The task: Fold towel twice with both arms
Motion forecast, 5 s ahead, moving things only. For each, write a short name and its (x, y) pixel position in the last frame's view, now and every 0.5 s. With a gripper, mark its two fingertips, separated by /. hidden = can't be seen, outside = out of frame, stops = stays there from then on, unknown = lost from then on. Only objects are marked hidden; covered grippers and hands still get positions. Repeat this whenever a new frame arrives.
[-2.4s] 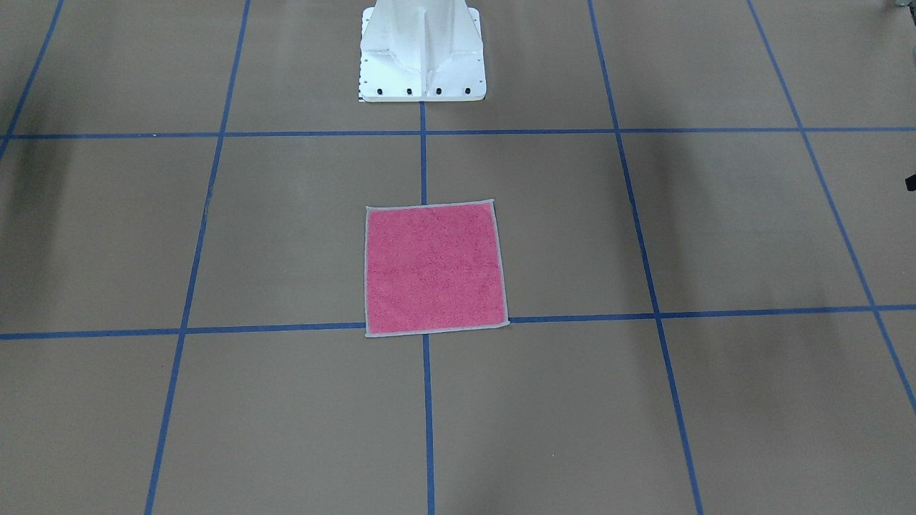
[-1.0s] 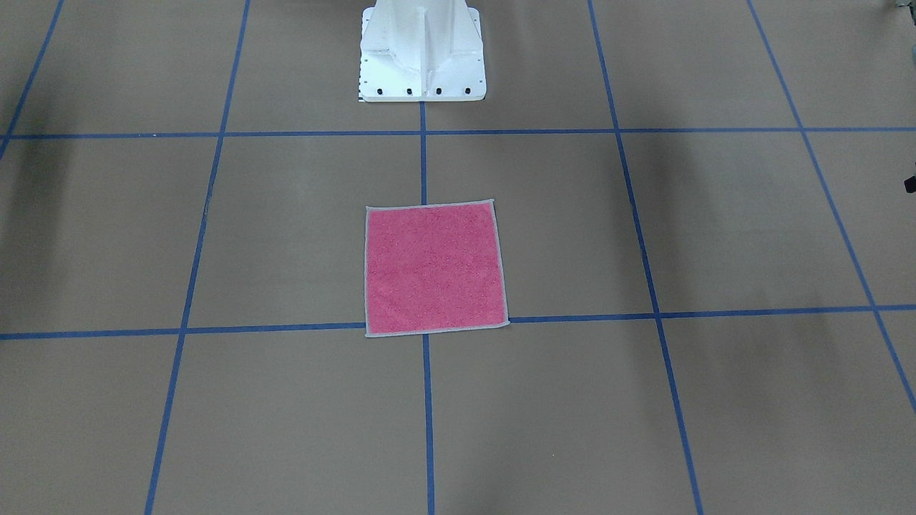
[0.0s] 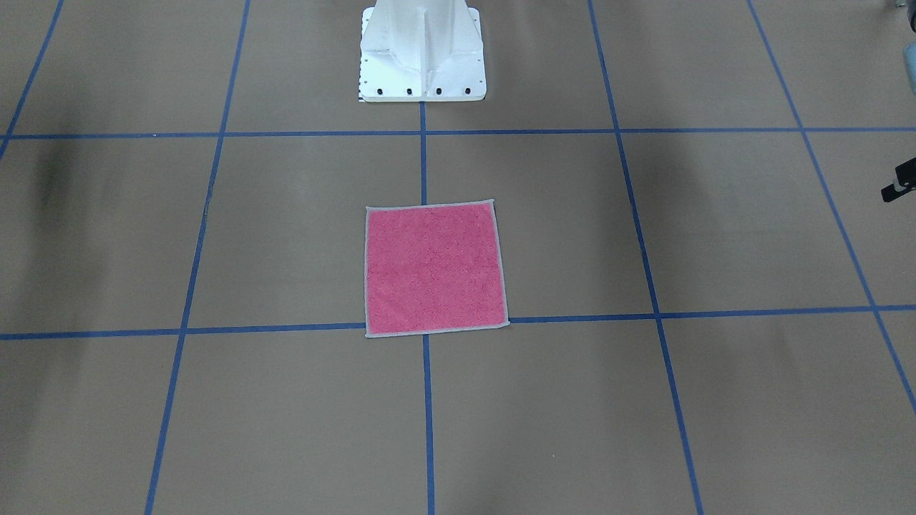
robot's left gripper: outside/(884, 199) (904, 225)/(855, 218) (822, 243)/(776, 239) (768, 245)/(725, 247) (743, 243)/(700, 247) (739, 242)/(697, 248) (737, 242)/(696, 248) (738, 243)/(697, 250) (737, 243)/(696, 250) (731, 244)/(690, 252) (642, 245)/(600, 259)
robot's right gripper: outside (138, 250)/(95, 245) (284, 244)/(247, 232) (366, 227)/(332, 211) (392, 225)/(361, 208) (387, 226)/(361, 209) (386, 221)/(364, 207) (382, 220)/(364, 208) (375, 216)/(371, 213) (374, 213)/(374, 213) (367, 207)/(367, 207)

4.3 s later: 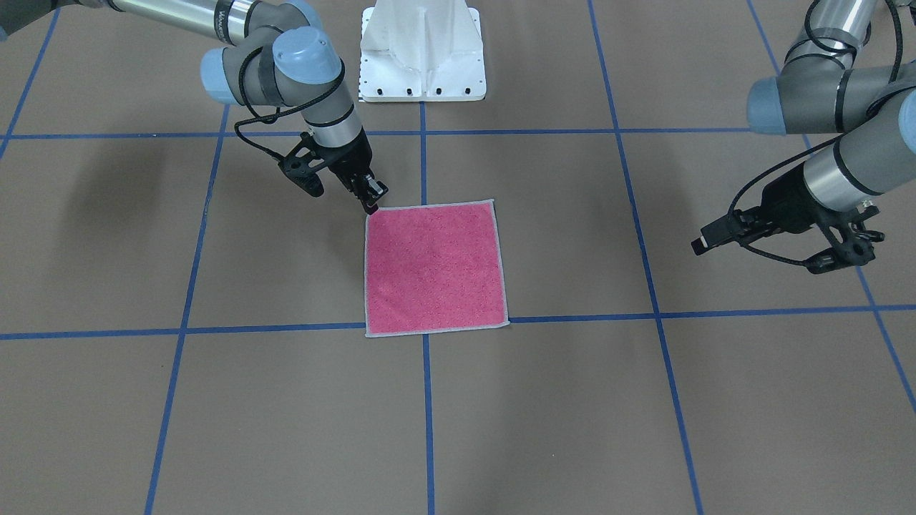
robot's left gripper: (737, 243)/(696, 250) (677, 247)/(635, 259) (569, 225)/(528, 239) (508, 192)/(472, 208) (504, 189)/(469, 204) (498, 194)/(466, 207) (492, 201)/(465, 210) (490, 201)/(468, 209) (489, 200)/(471, 207) (487, 201)/(475, 206) (483, 202)/(480, 203)

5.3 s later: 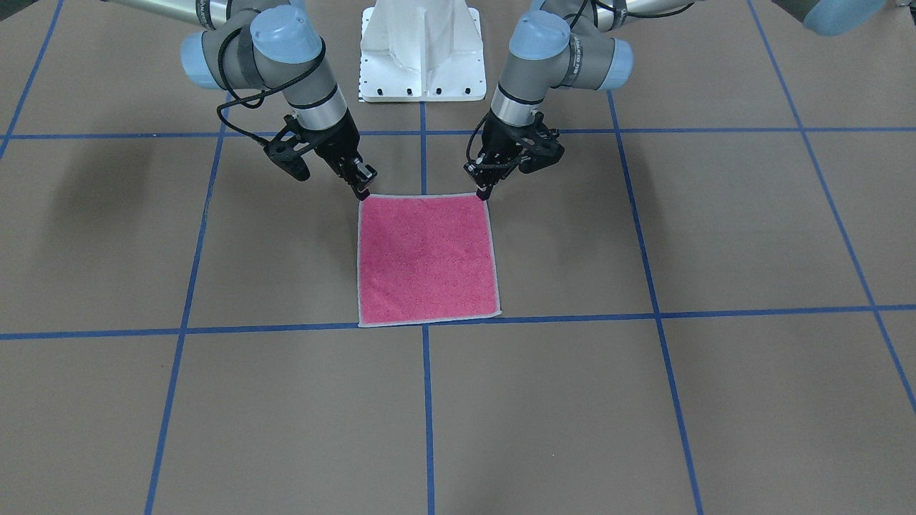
pink and grey towel: (426, 259) (425, 252) (420, 241) (419, 242) (419, 245) (420, 250) (421, 257) (422, 263) stops
robot's left gripper: (480, 201)/(480, 201) (474, 188)/(474, 188) (469, 182)/(468, 183) (467, 180)/(466, 180) (469, 187)/(469, 187) (479, 227)/(479, 227) (482, 256)/(482, 256) (492, 270)/(492, 270) (490, 278)/(490, 278) (490, 284)/(490, 284) (492, 287)/(492, 287)
robot's right gripper: (365, 200)/(365, 200) (360, 193)/(360, 193) (363, 180)/(363, 180) (363, 176)/(363, 176) (361, 182)/(361, 182) (354, 218)/(354, 217) (351, 250)/(351, 250) (355, 269)/(355, 269) (354, 274)/(353, 274) (355, 278)/(355, 278) (357, 282)/(357, 282)

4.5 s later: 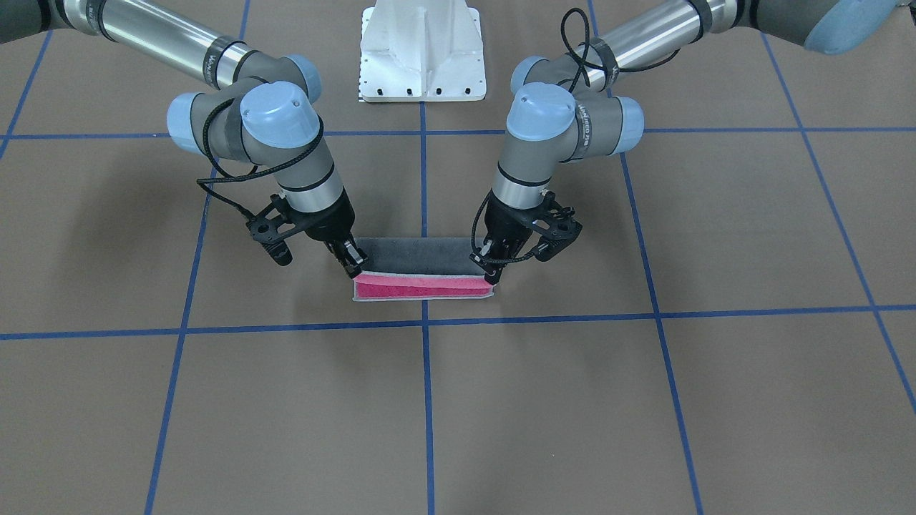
robot's left gripper: (490, 284)/(490, 284) (492, 287)/(492, 287) (500, 284)/(487, 293) (512, 275)/(479, 298) (508, 267)/(475, 291) (494, 252)/(469, 272) (488, 248)/(468, 264) (482, 241)/(461, 257) stops
robot's right gripper: (355, 278)/(355, 278) (357, 282)/(357, 282) (356, 286)/(355, 284) (368, 293)/(347, 272) (370, 289)/(341, 260) (367, 289)/(338, 260) (366, 290)/(337, 260) (370, 277)/(343, 247) (381, 257)/(358, 228) (379, 254)/(361, 231) (375, 253)/(364, 238)

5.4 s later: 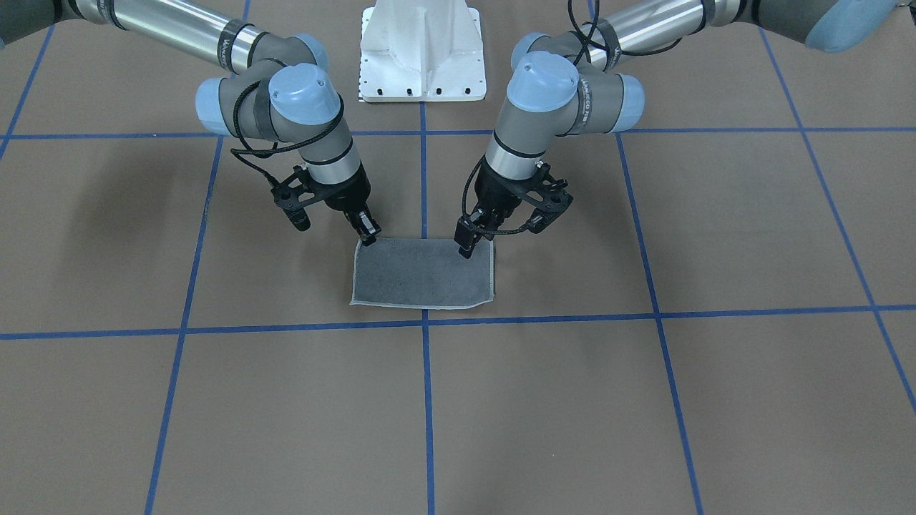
pink and grey towel: (422, 272) (413, 255) (416, 230) (421, 205) (424, 192) (424, 192) (424, 192) (424, 192) (424, 192) (429, 209) (434, 230)
robot's left gripper: (485, 241)/(463, 257) (487, 235)/(465, 250) (489, 225)/(468, 240) (489, 222)/(467, 236) (485, 209)/(464, 222) (483, 211)/(465, 223) (481, 215)/(467, 224) (479, 217)/(467, 225) (474, 221)/(472, 222) (467, 229)/(467, 230) (463, 271)/(463, 271)
robot's right gripper: (371, 245)/(371, 245) (368, 221)/(368, 220) (393, 162)/(392, 162) (416, 136)/(411, 132) (414, 152)/(391, 130) (405, 161)/(381, 135) (399, 164)/(375, 138) (399, 163)/(375, 137) (399, 163)/(375, 137) (393, 169)/(370, 142) (372, 181)/(349, 152)

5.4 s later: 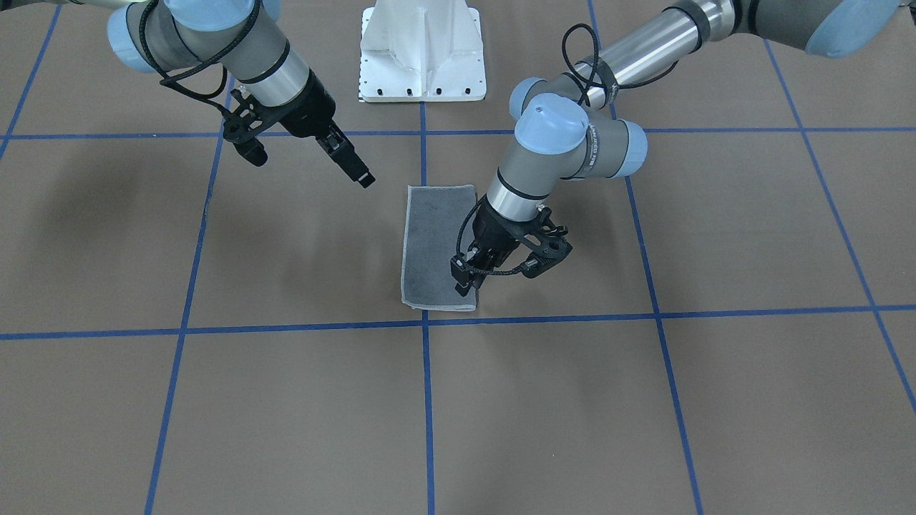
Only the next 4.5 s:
robot's left gripper: (471, 288)/(461, 293) (503, 250)/(473, 265) (491, 207)/(466, 219) (477, 188)/(455, 197) (471, 186)/(454, 193) (463, 192)/(463, 192) (460, 188)/(460, 188) (474, 186)/(458, 192) (481, 191)/(461, 199) (474, 196)/(465, 200)
robot's right gripper: (369, 185)/(346, 154) (360, 195)/(337, 164) (329, 217)/(302, 189) (325, 223)/(298, 195) stops

